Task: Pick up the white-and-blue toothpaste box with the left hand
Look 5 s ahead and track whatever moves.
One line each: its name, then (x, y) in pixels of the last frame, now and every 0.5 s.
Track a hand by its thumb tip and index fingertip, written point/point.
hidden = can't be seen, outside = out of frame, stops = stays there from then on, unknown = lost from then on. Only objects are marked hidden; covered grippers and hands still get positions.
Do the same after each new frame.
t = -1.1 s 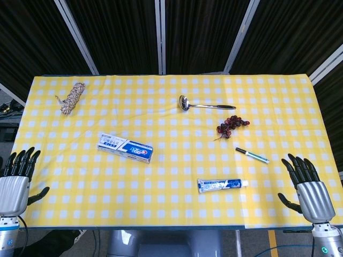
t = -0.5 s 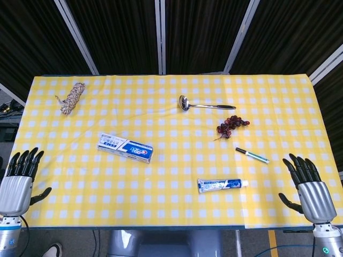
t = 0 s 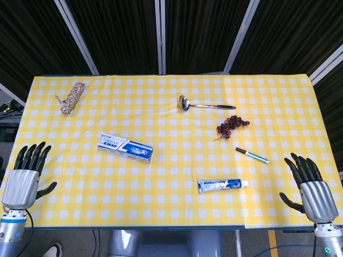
white-and-blue toothpaste box: (125, 148) (125, 148) (125, 148) (125, 148) (126, 148) (129, 145) (136, 135) (152, 128) (162, 122) (153, 124) (138, 141)
blue-and-white toothpaste tube: hidden hidden hidden hidden hidden hidden hidden hidden (157, 128) (165, 134) (165, 134)
left robot hand: (56, 183)/(51, 146) (92, 170)/(103, 137) (116, 164)/(130, 135) (127, 162)/(141, 136) (134, 162)/(146, 138) (137, 157)/(148, 137) (142, 148)/(151, 126) (154, 139)/(159, 118) (159, 136)/(164, 112) (148, 138)/(155, 114) (128, 149)/(137, 125)
right robot hand: (280, 193)/(285, 158) (281, 192)/(287, 156) (285, 189)/(292, 154) (287, 188)/(296, 152) (288, 187)/(297, 152) (288, 187)/(297, 152) (288, 187)/(297, 152) (288, 187)/(297, 152) (288, 187)/(297, 152) (287, 188)/(296, 152) (285, 189)/(293, 154)

